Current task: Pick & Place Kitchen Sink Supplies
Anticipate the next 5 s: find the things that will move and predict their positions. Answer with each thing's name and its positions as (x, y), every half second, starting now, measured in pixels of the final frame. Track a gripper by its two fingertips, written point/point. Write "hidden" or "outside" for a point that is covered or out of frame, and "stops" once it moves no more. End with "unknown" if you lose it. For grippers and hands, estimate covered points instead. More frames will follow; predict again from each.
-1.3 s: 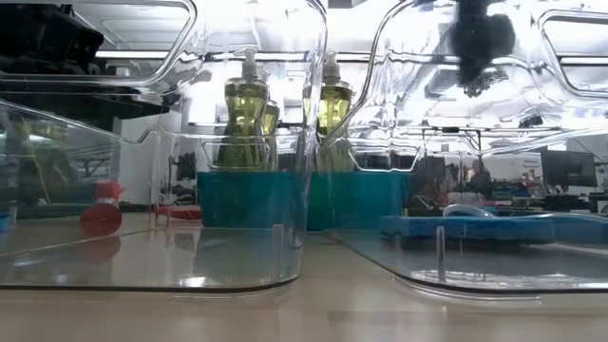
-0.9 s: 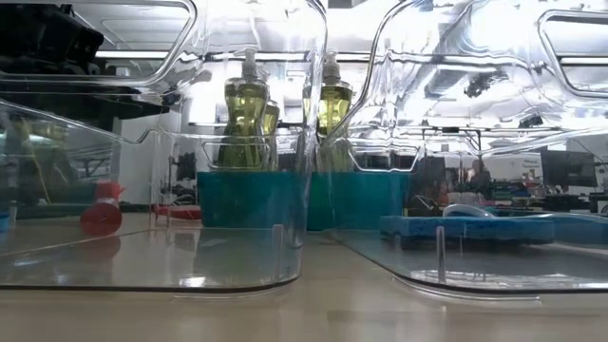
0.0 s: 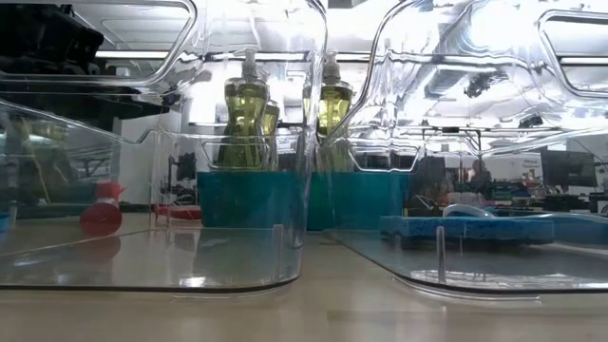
robot's right gripper: outside outside outside outside outside outside outside outside outside outside outside/(580, 36)

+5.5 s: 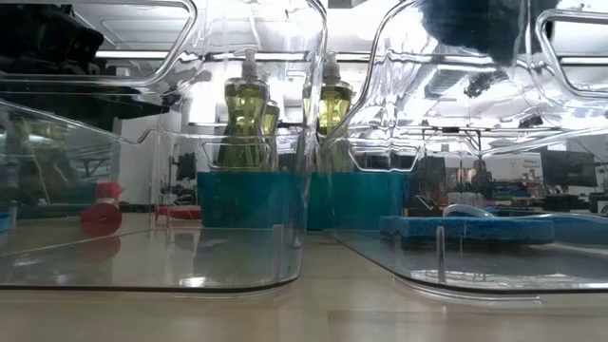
blue sponge: (472, 23) (461, 64) (451, 105) (440, 145) (440, 171) (440, 196) (440, 206) stops
robot's right gripper: outside/(473, 45) (429, 25)/(433, 70) (423, 79)/(419, 116) (431, 146)/(421, 166) (443, 161)/(431, 181) (459, 130)/(440, 171) (459, 71)/(460, 106) (511, 92)/(540, 93) (504, 168)/(548, 177) (480, 194)/(527, 211) (471, 212)/(517, 227)

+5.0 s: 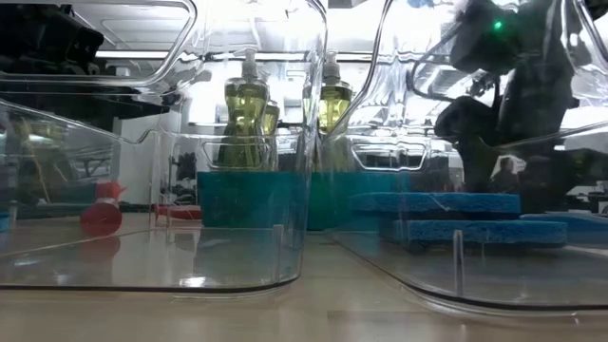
blue sponge: (438, 206) (431, 201) (425, 190) (436, 188) (458, 206) stops
blue and white dish brush: (534, 224) (536, 225) (542, 226) (549, 226) (549, 225) (549, 225) (549, 225) (551, 225) (548, 208) (540, 152) (530, 88)
clear plastic bin with sponges: (473, 162) (471, 151) (469, 139) (472, 147) (478, 169) stops
robot's right gripper: (471, 212)/(517, 227) (466, 222)/(513, 235) (492, 231)/(538, 237) (510, 237)/(555, 239) (503, 216)/(547, 224) (504, 218)/(555, 229) (501, 234)/(543, 242) (525, 240)/(546, 242) (535, 224)/(546, 226) (516, 164)/(525, 169) (496, 107)/(502, 115)

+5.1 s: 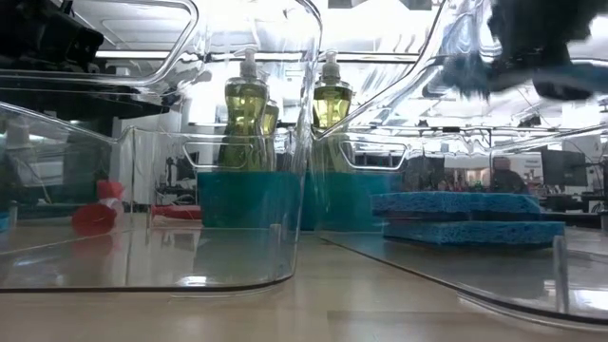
blue and white dish brush: (528, 75) (557, 12) (505, 6) (433, 3) hidden hidden hidden hidden (308, 3) (304, 8) (306, 11)
robot's left gripper: (168, 90)/(142, 88) (168, 90)/(142, 88) (168, 90)/(142, 89) (172, 89)/(158, 100) (172, 70)/(148, 69) (170, 52)/(141, 26) (168, 18)/outside outside outside outside outside
robot's right gripper: (488, 83)/(492, 92) outside outside outside outside outside outside outside outside outside outside

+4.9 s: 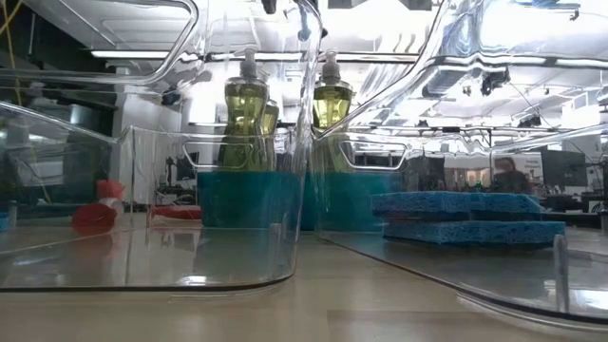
blue and white dish brush: (306, 11) (305, 10) (300, 10) (267, 12) (182, 16) (159, 42) (171, 62) (198, 90) (218, 120) (218, 124) (222, 120)
robot's left gripper: outside outside outside outside outside outside (201, 32)/(190, 31) (192, 53)/(176, 53) (181, 78)/(164, 78) (182, 75)/(166, 75) (186, 72)/(169, 73)

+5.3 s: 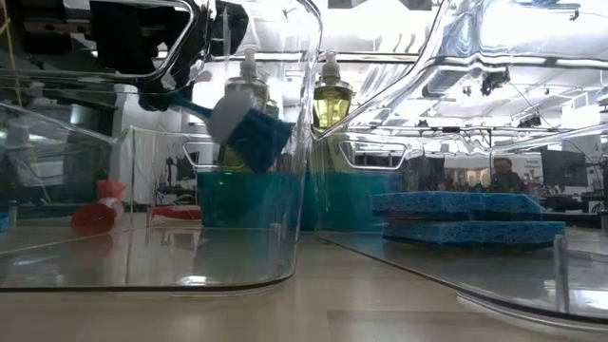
blue and white dish brush: (221, 123) (217, 113) (204, 176) (200, 184) stops
robot's left gripper: (187, 74)/(170, 76) (177, 71)/(159, 71) (178, 69)/(149, 68) (181, 43)/(143, 34) (146, 52)/(120, 49) (123, 74)/(117, 73) (109, 77)/(106, 75) (25, 117)/(7, 104) outside outside outside
robot's right gripper: outside outside outside outside outside outside outside outside/(393, 6) outside/(393, 6) outside/(393, 5) outside

